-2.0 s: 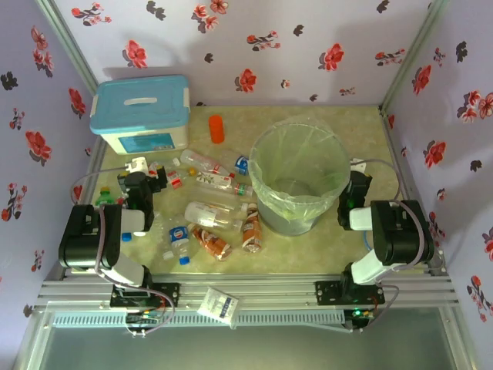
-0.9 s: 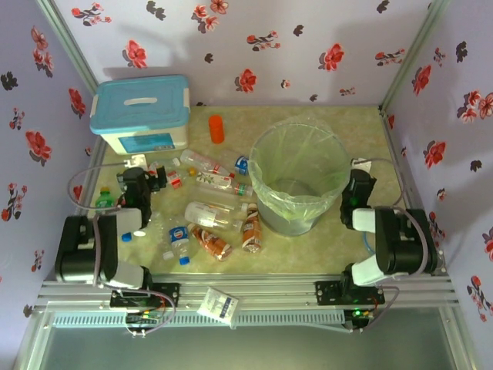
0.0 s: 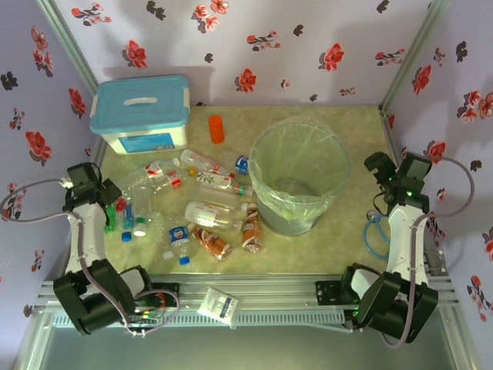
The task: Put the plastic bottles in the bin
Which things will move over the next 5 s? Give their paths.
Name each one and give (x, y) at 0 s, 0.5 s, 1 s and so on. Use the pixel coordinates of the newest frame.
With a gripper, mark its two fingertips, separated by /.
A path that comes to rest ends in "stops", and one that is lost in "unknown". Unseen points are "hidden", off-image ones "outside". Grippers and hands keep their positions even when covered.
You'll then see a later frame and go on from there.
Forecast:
clear bottle with green neck band: (141, 210) (141, 210) (142, 210) (146, 209) (149, 210) (151, 210) (154, 210) stops
red-labelled bottle with yellow cap: (169, 183) (169, 183) (171, 182) (174, 181) (177, 181) (179, 180) stops
robot's left gripper: (82, 212)/(106, 192) (89, 220)/(110, 203) (93, 217)/(113, 200) (98, 212)/(116, 198) (99, 201)/(118, 188) (99, 216)/(120, 199) (101, 222)/(121, 204) (103, 219)/(119, 204) (124, 164)/(139, 154) (143, 153)/(155, 147) (99, 178)/(122, 163)
robot's right gripper: (374, 161)/(390, 184) (378, 148)/(393, 172) (380, 142)/(395, 166) (382, 134)/(396, 157) (386, 124)/(400, 147) (386, 123)/(399, 146) (386, 123)/(399, 146) (387, 122)/(400, 145) (368, 88)/(383, 106) (287, 98)/(308, 104) (282, 105)/(304, 108)

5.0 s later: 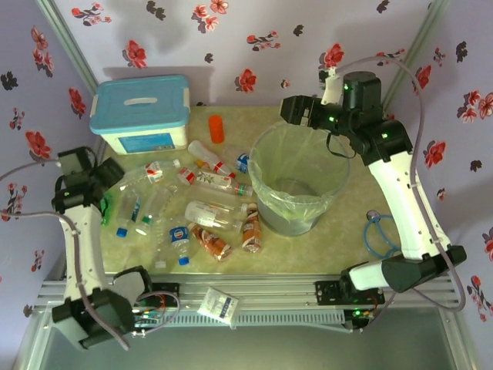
green soda bottle with yellow cap: (102, 205) (106, 205) (106, 205) (105, 199) (112, 170) (206, 139) (220, 129) (251, 134) (282, 138) (306, 146) (301, 168)
robot's left gripper: (91, 185)/(114, 168) (84, 213)/(107, 193) (96, 219)/(117, 200) (103, 216)/(117, 203) (113, 175)/(127, 164) (207, 143)/(216, 142) (221, 134)/(230, 135) (222, 135)/(234, 136) (169, 153)/(191, 147) (114, 205)/(143, 192) (114, 209)/(142, 197)
robot's right gripper: (283, 105)/(305, 108) (298, 105)/(320, 111) (300, 109)/(322, 115) (303, 109)/(325, 115) (290, 102)/(312, 106) (222, 122)/(240, 121) (213, 122)/(230, 122) (217, 119)/(228, 120) (264, 98)/(278, 97) (296, 146)/(312, 141) (291, 171)/(305, 166)

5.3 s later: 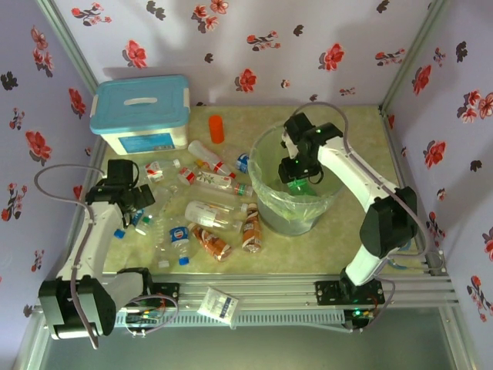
green soda bottle with yellow cap: (297, 180) (298, 184) (299, 188) stops
robot's left gripper: (115, 209)/(143, 198) (111, 203)/(140, 192) (110, 209)/(138, 199) (118, 212)/(146, 202) (118, 211)/(144, 201) (118, 213)/(140, 204) (114, 205)/(132, 197) (109, 211)/(133, 200) (117, 214)/(137, 204) (114, 206)/(129, 199) (100, 205)/(127, 190)
robot's right gripper: (287, 179)/(300, 175) (281, 180)/(300, 176) (283, 166)/(305, 160) (289, 138)/(314, 133) (291, 135)/(316, 131) (292, 135)/(317, 130) stops

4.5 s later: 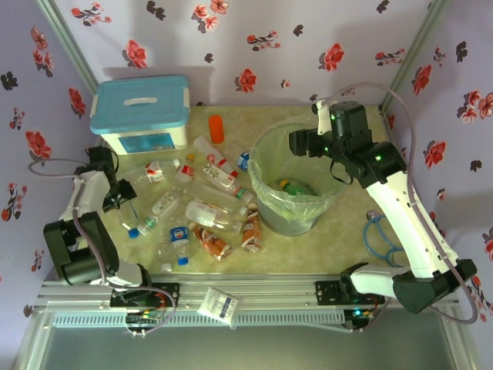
blue-capped water bottle with light blue label: (126, 212) (124, 211) (124, 210) (120, 209) (128, 182) (171, 158) (219, 147) (228, 150) (229, 150) (260, 142) (292, 134)
robot's left gripper: (114, 206)/(129, 198) (100, 205)/(127, 190) (109, 221)/(132, 204) (114, 213)/(125, 204) (105, 181)/(118, 171) (182, 146)/(191, 140) (216, 144)/(223, 144) (224, 146)/(232, 148) (224, 143)/(233, 146) (201, 148)/(221, 154) (156, 204)/(183, 195)
robot's right gripper: (295, 136)/(320, 132) (295, 136)/(320, 131) (295, 137)/(320, 132) (296, 138)/(321, 133) (288, 133)/(312, 128) (247, 133)/(267, 127) (235, 125)/(256, 123) (220, 130)/(240, 129) (219, 130)/(232, 130) (224, 103)/(237, 103) (286, 84)/(300, 84)

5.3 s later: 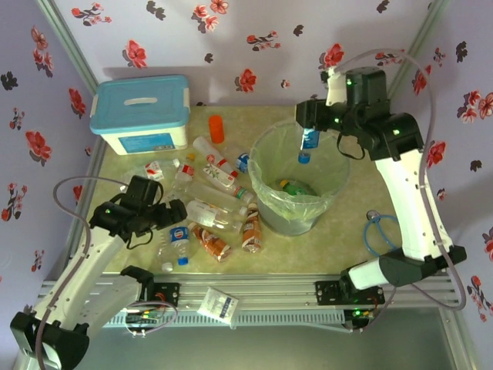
blue-capped water bottle with light blue label: (310, 129) (303, 149) (295, 169) (289, 184) (286, 191) (283, 196) stops
unlabelled ribbed bottle with white cap: (164, 245) (164, 245) (164, 245) (164, 245) (163, 243) (162, 241) (161, 240) (162, 235) (172, 205) (207, 159) (219, 154)
robot's left gripper: (153, 223)/(180, 212) (156, 245)/(180, 233) (154, 245)/(177, 232) (153, 253)/(175, 239) (156, 256)/(176, 244) (157, 254)/(176, 242) (155, 256)/(173, 244) (158, 250)/(170, 241) (163, 219)/(176, 212) (208, 169)/(219, 168) (219, 162)/(229, 163)
robot's right gripper: (299, 110)/(315, 108) (288, 157)/(302, 154) (283, 171)/(297, 169) (282, 169)/(301, 166) (290, 155)/(311, 152) (290, 155)/(311, 153) (290, 156)/(311, 153) (293, 155)/(314, 152) (290, 143)/(311, 140) (247, 122)/(266, 119) (214, 135)/(231, 134)

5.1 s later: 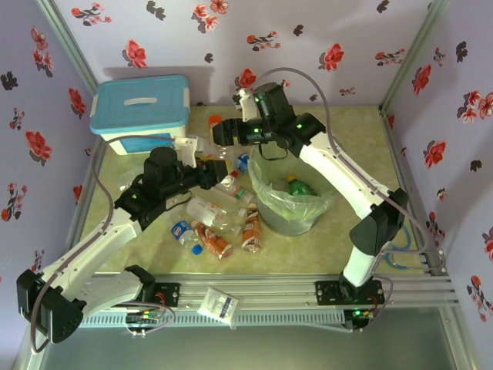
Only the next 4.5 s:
unlabelled ribbed bottle with white cap: (222, 153) (223, 152) (266, 122) (300, 128) (301, 169) (295, 184) (292, 190) (290, 193) stops
Pepsi bottle with blue cap: (183, 233) (183, 233) (183, 233) (183, 233) (183, 233) (183, 233) (183, 233) (182, 233) (179, 233) (180, 215)
robot's left gripper: (220, 161)/(229, 162) (216, 160)/(231, 163) (191, 181)/(215, 178) (170, 229)/(191, 213) (173, 244)/(191, 224) (176, 249)/(192, 230) (177, 250)/(194, 231) (180, 252)/(195, 235) (183, 248)/(192, 237) (182, 230)/(192, 221)
robot's right gripper: (213, 137)/(229, 135) (214, 134)/(224, 134) (240, 94)/(250, 94) (303, 107)/(314, 106) (293, 160)/(303, 160) (288, 176)/(301, 176) (285, 174)/(303, 175) (290, 154)/(308, 154) (289, 146)/(308, 146) (292, 136)/(312, 136)

